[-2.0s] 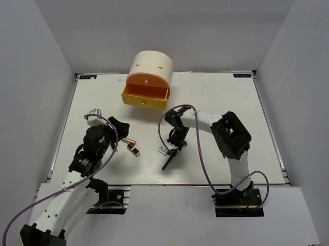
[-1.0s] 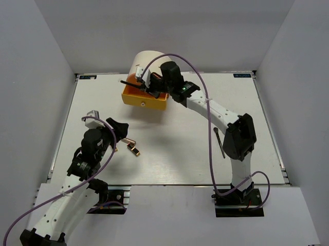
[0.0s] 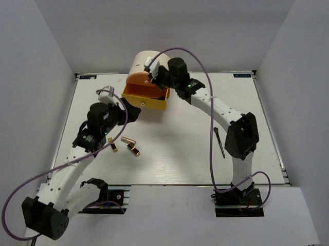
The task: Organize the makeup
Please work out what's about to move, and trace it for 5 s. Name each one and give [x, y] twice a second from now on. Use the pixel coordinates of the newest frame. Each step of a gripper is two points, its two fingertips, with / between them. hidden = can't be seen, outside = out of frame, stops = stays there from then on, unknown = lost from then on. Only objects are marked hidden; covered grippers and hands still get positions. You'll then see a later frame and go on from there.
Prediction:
thin black makeup brush: [220, 142] [220, 142] [220, 142] [220, 142] [220, 142] [219, 142] [211, 144] [203, 147] stops
robot's left gripper: [129, 111]/[140, 109] [175, 106]/[183, 106] [202, 122]/[214, 121] [207, 129]/[213, 128] [196, 135]/[205, 134] [195, 133]/[206, 132] [194, 134]/[205, 133] [191, 137]/[202, 135] [196, 140]/[206, 136] [197, 147]/[204, 144] [202, 149]/[206, 147]
robot's right gripper: [150, 79]/[150, 79] [213, 87]/[213, 87] [231, 97]/[232, 97] [223, 119]/[223, 119] [220, 135]/[220, 135] [222, 140]/[222, 140] [212, 143]/[212, 143] [204, 137]/[204, 137] [211, 123]/[217, 122] [219, 120]/[225, 120] [220, 122]/[224, 122]

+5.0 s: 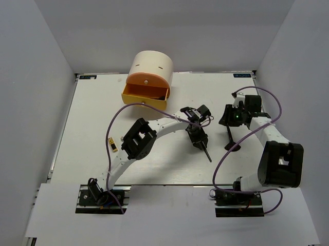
thin black makeup brush: [203, 147] [202, 149] [186, 151] [174, 153] [179, 143] [171, 94] [153, 87] [150, 87] [151, 87] [149, 95] hidden
black fan brush: [231, 137] [231, 137] [231, 137] [231, 137] [231, 137] [231, 137] [231, 137] [231, 137] [231, 137] [231, 137] [229, 131]
robot's left gripper: [202, 149]/[206, 147] [203, 151]/[204, 150] [187, 152]/[189, 151] [173, 155]/[175, 155] [177, 145]/[178, 145] [175, 91]/[176, 91] [152, 88]/[152, 87] [148, 86]/[149, 85] [150, 88]/[151, 82] [145, 81]/[152, 77] [124, 117]/[133, 111]
robot's right gripper: [220, 122]/[224, 122] [218, 125]/[222, 125] [217, 126]/[221, 126] [218, 126]/[222, 126] [222, 124]/[227, 124] [224, 122]/[229, 121] [225, 122]/[230, 121] [225, 124]/[230, 123] [226, 125]/[234, 124] [228, 130]/[233, 129] [228, 130]/[230, 130]

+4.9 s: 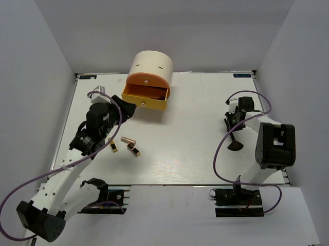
black fan brush: [232, 137] [217, 111] [182, 95] [152, 86] [150, 91] [149, 95] [149, 95] hidden hidden hidden hidden
yellow drawer: [145, 97] [145, 97] [145, 97] [145, 97] [145, 97] [145, 97] [146, 97] [147, 92] stops
robot's left gripper: [126, 110]/[135, 105] [121, 132]/[130, 125] [115, 139]/[124, 131] [113, 143]/[121, 134] [113, 144]/[121, 135] [114, 144]/[122, 135] [114, 146]/[122, 136] [116, 145]/[123, 136] [123, 141]/[130, 132] [137, 122]/[138, 121] [146, 113]/[147, 110]
robot's right gripper: [229, 130]/[230, 130] [214, 109]/[215, 108] [171, 84]/[171, 82] [144, 81]/[144, 79] [146, 86]/[147, 81] [145, 85]/[145, 85] [146, 101]/[146, 101] [149, 95]/[149, 95] [151, 89]/[151, 89] [154, 102]/[154, 102] [178, 106]/[180, 102]

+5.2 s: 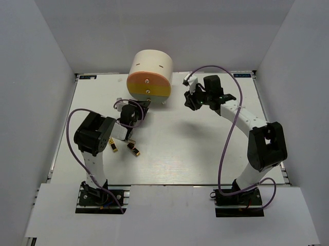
robot's left gripper: [148, 107]/[149, 101] [149, 104]/[151, 98] [151, 101]/[151, 99] [146, 113]/[148, 108] [148, 101]/[149, 95] [148, 102]/[149, 97] [148, 99]/[149, 96] [147, 103]/[148, 100] [146, 110]/[148, 104] [144, 104]/[146, 101] [126, 129]/[129, 126]
robot's right gripper: [185, 104]/[187, 101] [189, 102]/[192, 99] [190, 102]/[193, 99] [190, 102]/[192, 99] [190, 103]/[192, 100] [190, 103]/[192, 100] [190, 103]/[192, 100] [190, 103]/[192, 100] [188, 106]/[191, 101] [183, 112]/[183, 111] [154, 138]/[154, 134]

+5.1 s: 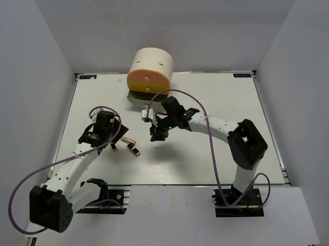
slim gold and black lipstick: [113, 145] [113, 145] [114, 140] [119, 126] [133, 101] [137, 91] hidden hidden hidden hidden hidden
black lipstick with gold trim: [134, 150] [134, 150] [134, 150] [134, 150] [134, 150] [134, 150] [134, 150] [134, 150] [134, 150] [134, 150] [139, 136]
robot's left gripper: [122, 134]/[127, 129] [106, 152]/[118, 143] [109, 148]/[114, 145] [121, 122]/[124, 120] [136, 101]/[138, 98] [140, 94]/[141, 89] [141, 90]/[142, 89] [114, 111]/[119, 104] [103, 134]/[110, 126] [103, 137]/[109, 129] [110, 142]/[113, 137]
robot's right gripper: [150, 140]/[150, 134] [142, 143]/[145, 135] [145, 144]/[148, 136] [154, 135]/[157, 128] [168, 129]/[172, 122] [172, 126]/[176, 120] [169, 128]/[172, 123] [142, 151]/[144, 141] [132, 154]/[138, 143] [132, 152]/[134, 148] [141, 144]/[142, 140]

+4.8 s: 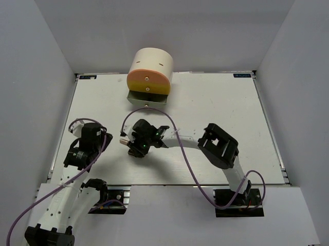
black lipstick with gold trim: [134, 151] [148, 110] hidden hidden hidden [145, 98] [145, 98] [145, 98] [145, 98] hidden hidden
rose gold tube: [127, 143] [127, 144] [128, 142] [127, 143] [127, 144] [128, 143] [132, 141] [137, 139] [143, 112] [147, 98] hidden
robot's left gripper: [106, 140]/[110, 135] [118, 150]/[122, 142] [122, 149]/[125, 141] [123, 149]/[127, 141] [124, 149]/[128, 140] [125, 146]/[129, 138] [128, 141]/[131, 136] [136, 138]/[138, 135] [140, 110]/[142, 107] [145, 95]/[146, 91] [145, 94]/[147, 86]
robot's right gripper: [135, 155]/[137, 151] [147, 113]/[149, 109] [152, 99]/[153, 95] [157, 94]/[159, 90] [157, 101]/[160, 93] [159, 96]/[161, 92] [166, 108]/[168, 104] [171, 106]/[174, 102] [182, 108]/[186, 104] [188, 109]/[192, 105] [188, 111]/[193, 106]

